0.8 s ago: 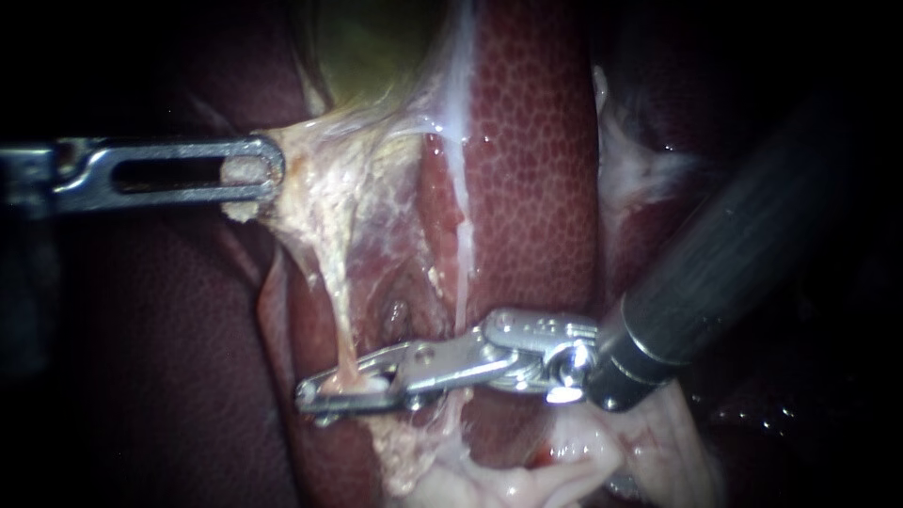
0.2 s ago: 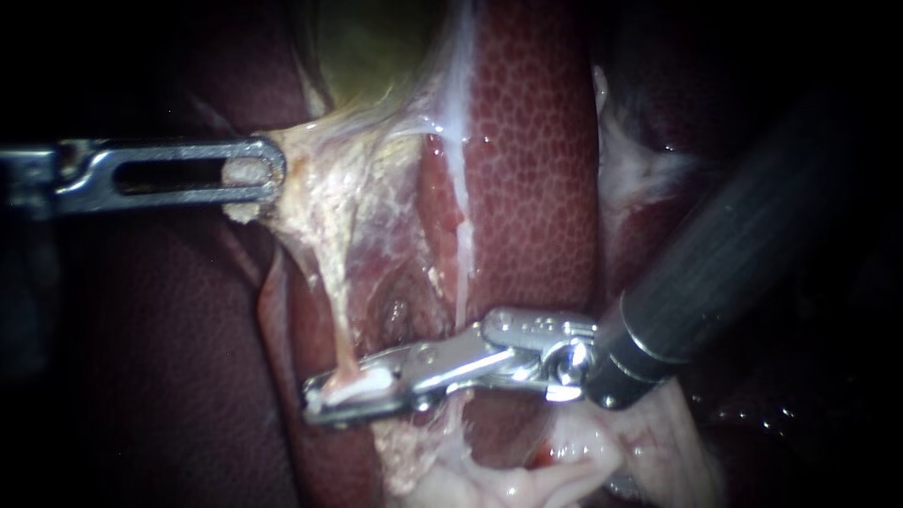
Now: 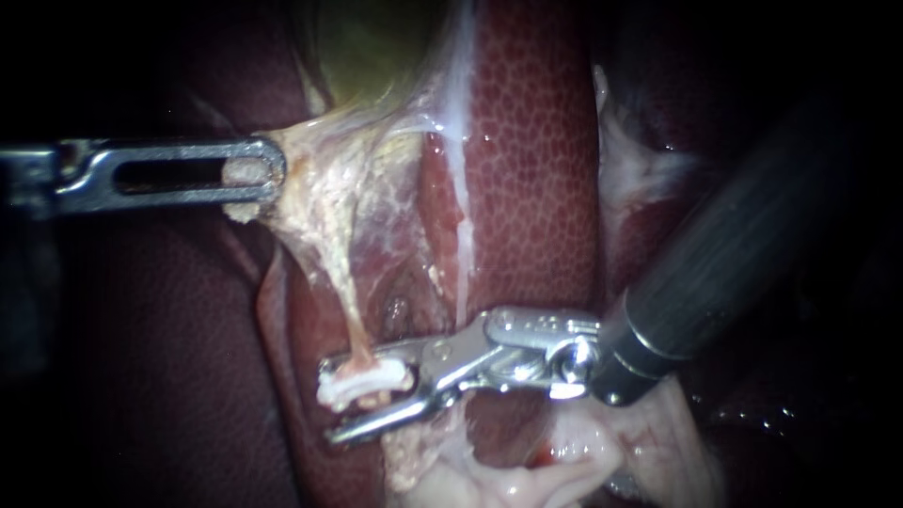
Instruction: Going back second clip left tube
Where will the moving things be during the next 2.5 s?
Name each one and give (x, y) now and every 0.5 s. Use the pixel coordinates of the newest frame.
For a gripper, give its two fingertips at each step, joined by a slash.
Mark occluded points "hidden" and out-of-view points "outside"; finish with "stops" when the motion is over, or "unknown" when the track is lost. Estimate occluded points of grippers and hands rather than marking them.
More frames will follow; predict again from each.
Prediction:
white surgical clip: (364, 382) (361, 382) (362, 382) (380, 382) (401, 382) (409, 380)
green gallbladder with pale duct: (357, 145) (357, 145) (357, 145) (368, 143) (384, 138) (390, 135)
left gripper: (284, 165)/(278, 182) (284, 165)/(278, 182) (287, 166)/(281, 183) (318, 172)/(313, 189) (365, 187)/(359, 201) (386, 194)/(380, 208)
right gripper: (322, 368)/(330, 437) (372, 334)/(387, 411) (489, 271)/(502, 354) (543, 244)/(556, 332) stops

